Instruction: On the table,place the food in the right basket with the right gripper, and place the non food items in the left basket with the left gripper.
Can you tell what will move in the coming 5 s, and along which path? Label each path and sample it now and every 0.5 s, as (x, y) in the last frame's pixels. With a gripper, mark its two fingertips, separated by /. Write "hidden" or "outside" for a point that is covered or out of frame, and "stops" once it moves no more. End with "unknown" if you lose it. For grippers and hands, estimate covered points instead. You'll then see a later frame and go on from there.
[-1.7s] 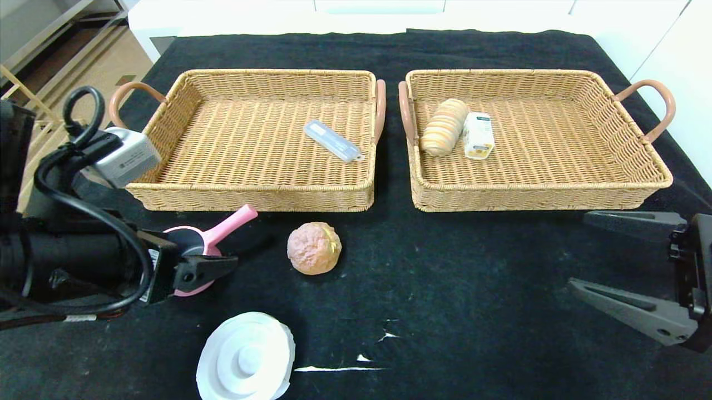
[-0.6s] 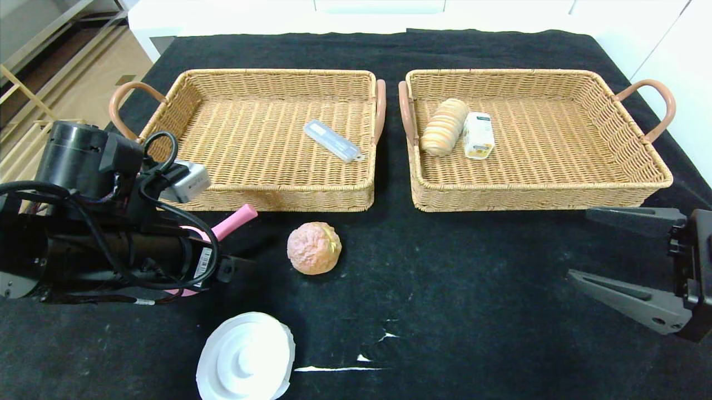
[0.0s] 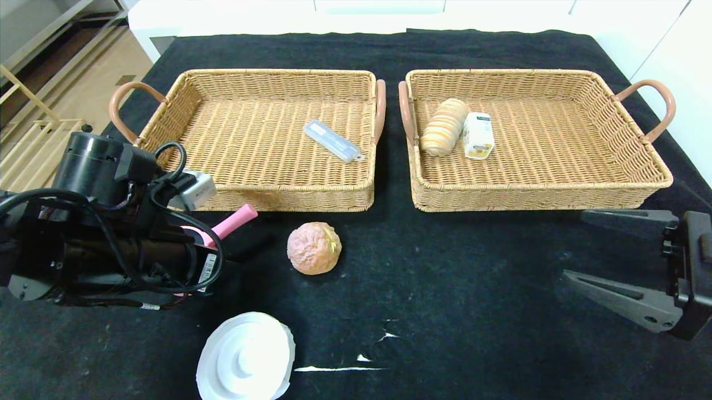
pink toy saucepan: (200, 253) (205, 253) (203, 255) (184, 222) (166, 153) (196, 114) (234, 104) (252, 119) (270, 135) (273, 129) (270, 128)
robot's left gripper: (217, 263)/(223, 264) (218, 266)/(223, 267) (215, 269)/(220, 271) (200, 243)/(205, 245) (184, 158)/(190, 159) (228, 109)/(233, 109) (257, 114)/(261, 114) (260, 122)/(265, 122) (249, 123)/(276, 124) (227, 122)/(273, 124) (186, 168)/(246, 175)

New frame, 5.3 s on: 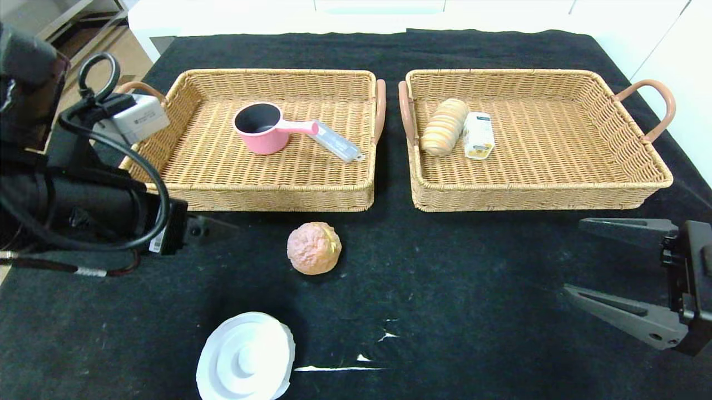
white bowl: (246, 359) (246, 359) (246, 359) (246, 359) (246, 359) (246, 359) (246, 359) (243, 357) (243, 357) (249, 348) (251, 307)
robot's left gripper: (163, 226)/(227, 240) (155, 299)/(218, 325) (160, 326)/(219, 361) (166, 329)/(224, 365) (186, 317)/(244, 350) (193, 325)/(249, 358) (207, 332)/(240, 352) (217, 339)/(231, 347) (218, 339)/(231, 347) (228, 332)/(241, 340) (227, 294)/(240, 300)

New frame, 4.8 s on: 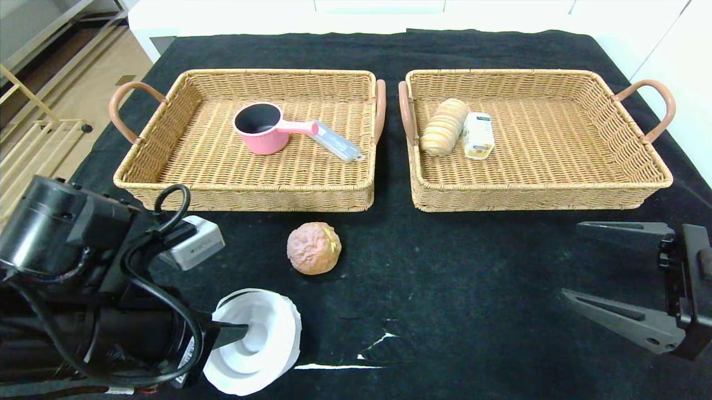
white bowl: (251, 342) (250, 254) (238, 168) (209, 130) (196, 145) (184, 164) (181, 168) hidden hidden (181, 168) (181, 168)
robot's left gripper: (226, 321)/(239, 328) (221, 240)/(235, 242) (203, 166)/(218, 166) (174, 134)/(188, 132) (163, 128)/(183, 125) (157, 136)/(200, 130) (179, 145)/(234, 141) (210, 176)/(273, 174) (249, 204)/(312, 200) (270, 231)/(333, 234) (278, 242)/(338, 245)

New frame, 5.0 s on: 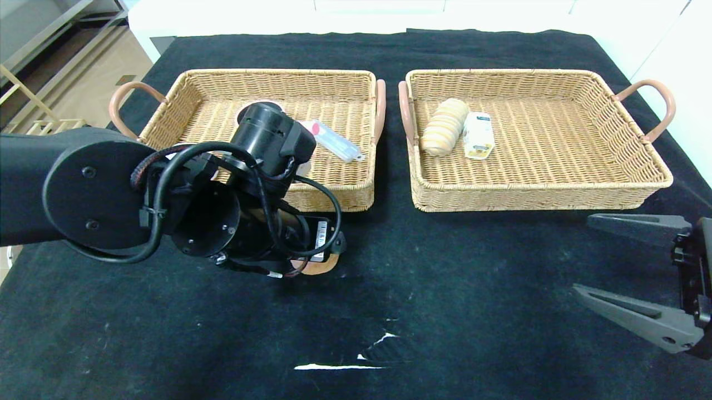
round cream puff bun: (314, 248) (311, 248) (307, 248) (307, 247) (309, 242) (334, 234) (394, 227) (413, 232) (426, 240) (438, 247) (438, 247)
robot's left gripper: (278, 242)/(338, 245) (277, 245)/(337, 249) (291, 246)/(322, 248) (292, 246)/(321, 247) (291, 240)/(321, 242) (323, 231)/(355, 235) (385, 219)/(417, 228) (421, 226)/(451, 236) (424, 236)/(453, 246) (416, 234)/(462, 250) (409, 228)/(467, 248)
robot's right gripper: (578, 286)/(594, 221) (578, 287)/(594, 222) (578, 287)/(594, 222) (578, 288)/(594, 222) (584, 287)/(599, 220) (592, 282)/(607, 215) (611, 279)/(627, 208) (624, 278)/(640, 204) (622, 283)/(637, 208) stops

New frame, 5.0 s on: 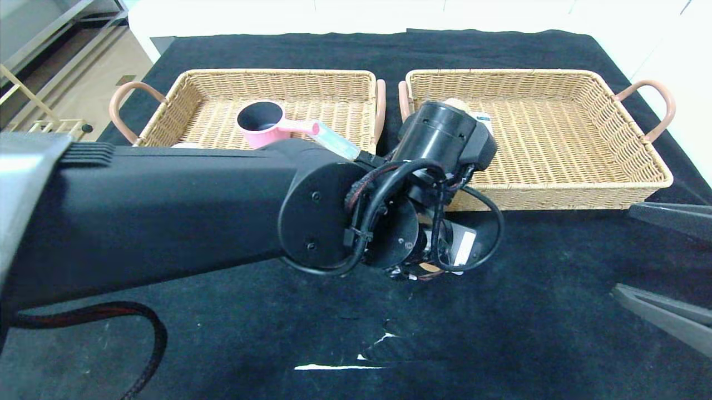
robot's left gripper: (409, 228)/(467, 248) (384, 228)/(450, 251) (347, 233)/(411, 264) (317, 253)/(374, 297) (285, 273)/(335, 322) (282, 273)/(332, 321) (278, 271)/(328, 315) (275, 267)/(325, 310) (277, 269)/(327, 312) (266, 248)/(317, 286) (253, 234)/(305, 272)
robot's right gripper: (621, 286)/(636, 210) (621, 295)/(635, 220) (617, 296)/(632, 225) (604, 296)/(619, 228) (581, 303)/(598, 238) (565, 299)/(586, 240) (526, 288)/(556, 237) (480, 257)/(538, 226) (432, 235)/(502, 222) (419, 231)/(487, 225) (413, 233)/(479, 229)

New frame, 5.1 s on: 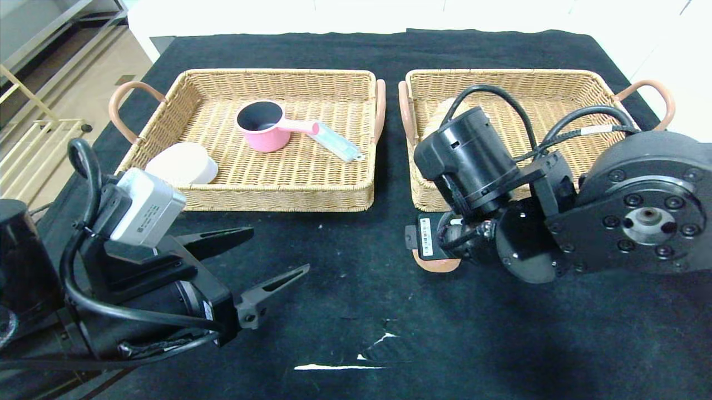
round cream puff bun: (438, 247) (438, 247) (439, 247) (440, 247) (441, 247) (452, 234) (463, 222) (486, 184) (508, 144) (520, 126) (523, 130)
robot's right gripper: (412, 233)/(477, 229) (409, 238)/(472, 236) (421, 243)/(456, 241) (423, 247)/(452, 245) (422, 248)/(451, 247) (426, 237)/(456, 236) (446, 217)/(479, 212) (472, 181)/(505, 173) (495, 138)/(526, 130) (508, 126)/(536, 119) (511, 132)/(538, 126)

